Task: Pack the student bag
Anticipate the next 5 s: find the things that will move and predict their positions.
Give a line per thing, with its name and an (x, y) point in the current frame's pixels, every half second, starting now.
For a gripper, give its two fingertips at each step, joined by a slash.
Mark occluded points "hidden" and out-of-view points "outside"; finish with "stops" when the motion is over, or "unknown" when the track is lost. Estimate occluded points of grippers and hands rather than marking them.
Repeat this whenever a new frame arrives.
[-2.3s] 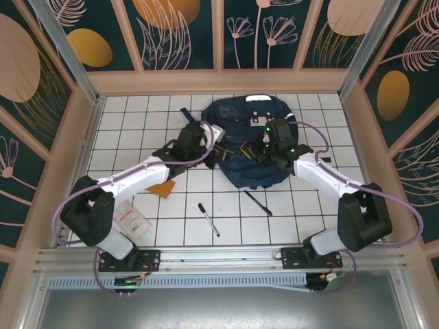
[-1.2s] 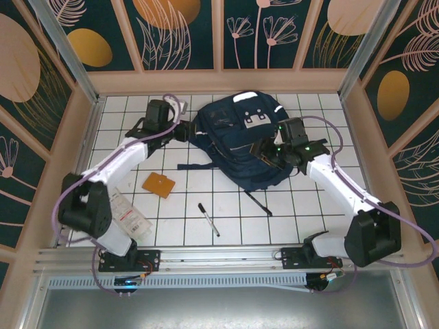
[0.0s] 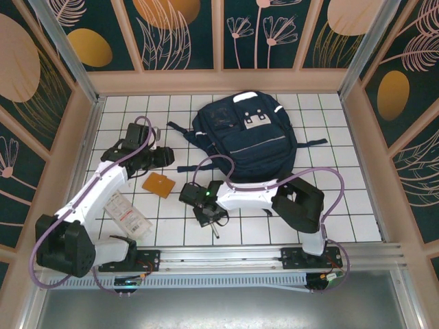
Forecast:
orange wallet: (158, 185) (159, 185) (159, 185) (159, 184) (160, 186) (168, 184) (171, 179) (178, 181) (180, 182) (179, 182) (215, 144)
robot's left gripper: (161, 159)/(170, 157) (156, 157)/(168, 154) (146, 179)/(150, 176) (148, 189)/(151, 187) (149, 185)/(149, 184) (150, 179)/(159, 174) (165, 188)/(173, 182) (167, 184)/(171, 181) (169, 184)/(170, 184) (170, 184)/(170, 184) (166, 161)/(170, 159)
robot's right gripper: (209, 219)/(210, 218) (209, 211)/(214, 209) (176, 185)/(186, 182) (165, 179)/(175, 177) (168, 184)/(168, 184) (176, 181)/(176, 181) (178, 176)/(178, 176) (184, 181)/(187, 182) (185, 179)/(194, 181) (182, 178)/(186, 179) (191, 160)/(191, 160)

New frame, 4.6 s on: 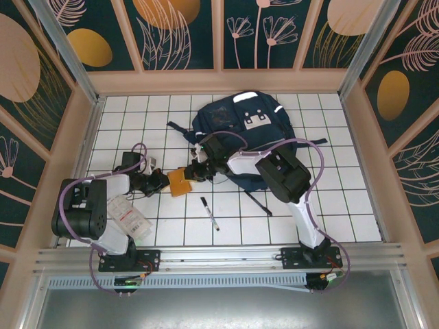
orange wallet: (179, 182) (224, 135) (260, 132) (294, 140) (302, 146) (271, 147) hidden (248, 129) (251, 133) (246, 133) (244, 132)
robot's left gripper: (170, 184)/(170, 184) (170, 145)/(175, 144) (241, 135)/(250, 145) (253, 147)/(261, 158) (257, 138)/(257, 138) (254, 103)/(254, 103) (261, 106)/(261, 106) (257, 102)/(257, 102) (251, 104)/(251, 104) (252, 102)/(252, 102) (250, 100)/(250, 100)
robot's right gripper: (184, 180)/(185, 180) (209, 140)/(209, 140) (320, 139)/(320, 139) (324, 147)/(324, 147) (311, 148)/(311, 148) (278, 147)/(278, 147) (254, 128)/(254, 128) (243, 115)/(243, 123) (257, 133)/(258, 139) (240, 121)/(240, 121) (248, 119)/(248, 124)

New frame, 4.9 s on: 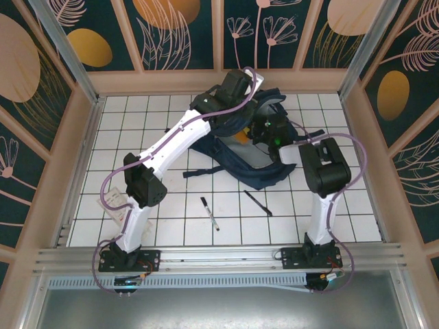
flat white printed packet: (127, 215) (127, 215) (127, 215) (127, 215) (127, 215) (127, 215) (127, 215) (127, 215) (129, 214) (130, 214) (135, 210)
robot's left gripper: (250, 100)/(250, 100) (250, 100)/(250, 100) (253, 102)/(253, 102) (254, 107)/(254, 107) (248, 111)/(248, 111) (214, 122)/(228, 124) (130, 186)/(140, 178) (110, 210)/(114, 203) (115, 206)/(116, 203) (118, 203)/(119, 200) (129, 198)/(130, 195)
robot's right gripper: (243, 119)/(243, 124) (251, 133)/(252, 139) (245, 130)/(246, 132) (235, 118)/(235, 119) (246, 134)/(247, 139) (271, 146)/(275, 150) (180, 188)/(186, 187) (140, 204)/(147, 203) (137, 211)/(145, 211) (135, 221)/(145, 219) (140, 220)/(144, 219)

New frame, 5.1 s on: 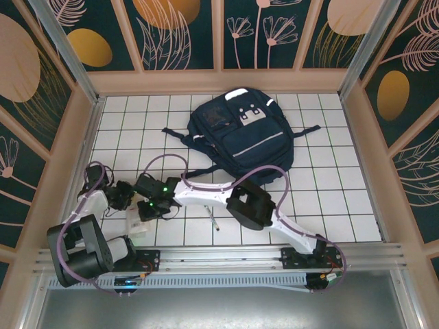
flat white printed packet: (136, 209) (163, 191) (164, 191) (186, 171) (207, 151) (229, 130) (263, 137) (296, 144) (313, 148) (304, 149) (287, 144)
robot's left gripper: (134, 196)/(135, 193) (133, 187)/(137, 181) (149, 196)/(153, 191) (154, 195)/(155, 193) (152, 193)/(156, 189) (175, 136)/(184, 135) (266, 135)/(276, 145) (258, 140)/(268, 150) (256, 147)/(264, 156) (259, 145)/(259, 145) (255, 108)/(255, 108)
robot's right gripper: (146, 218)/(148, 217) (178, 190)/(182, 189) (174, 182)/(182, 180) (170, 192)/(176, 190) (169, 191)/(170, 191) (231, 138)/(231, 138) (322, 141)/(322, 141) (319, 151)/(319, 151) (313, 154)/(313, 154) (310, 155)/(310, 155) (282, 157)/(282, 157)

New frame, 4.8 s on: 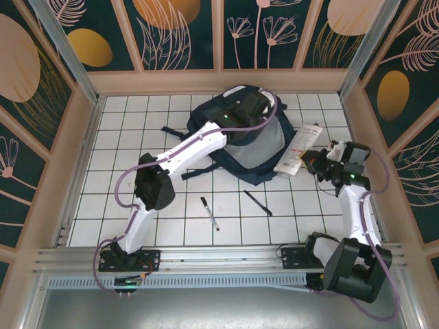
flat white printed packet: (298, 150) (269, 136) hidden hidden hidden hidden hidden hidden hidden hidden hidden
robot's left gripper: (257, 115)/(257, 115) (257, 110)/(257, 110) (263, 114)/(263, 114) (261, 112)/(261, 112) (257, 124)/(257, 124) (243, 136)/(253, 141) (198, 124)/(211, 124) (206, 140)/(214, 141) (204, 163)/(213, 165) (207, 117)/(218, 119) (207, 140)/(214, 142)
robot's right gripper: (299, 156)/(299, 156) (267, 147)/(267, 147) (247, 127)/(247, 128) (246, 125)/(247, 135) (266, 147)/(270, 160) (281, 160)/(290, 168) (250, 164)/(262, 166) (248, 163)/(258, 166) (264, 143)/(273, 146) (272, 144)/(283, 148) (256, 156)/(265, 159)

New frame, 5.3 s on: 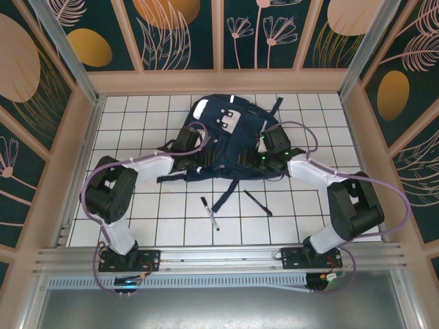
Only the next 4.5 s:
robot's left gripper: (203, 155)/(210, 157) (189, 141)/(198, 141) (186, 151)/(194, 150) (187, 151)/(194, 149) (176, 144)/(183, 142) (178, 143)/(186, 141) (187, 156)/(194, 153) (186, 157)/(193, 154) (184, 156)/(190, 154) (179, 147)/(185, 145)
robot's right gripper: (241, 161)/(251, 164) (209, 165)/(220, 170) (220, 170)/(223, 171) (237, 169)/(237, 169) (254, 175)/(254, 175) (228, 173)/(238, 173) (223, 175)/(230, 175) (219, 172)/(225, 172) (225, 171)/(225, 171) (239, 170)/(239, 170)

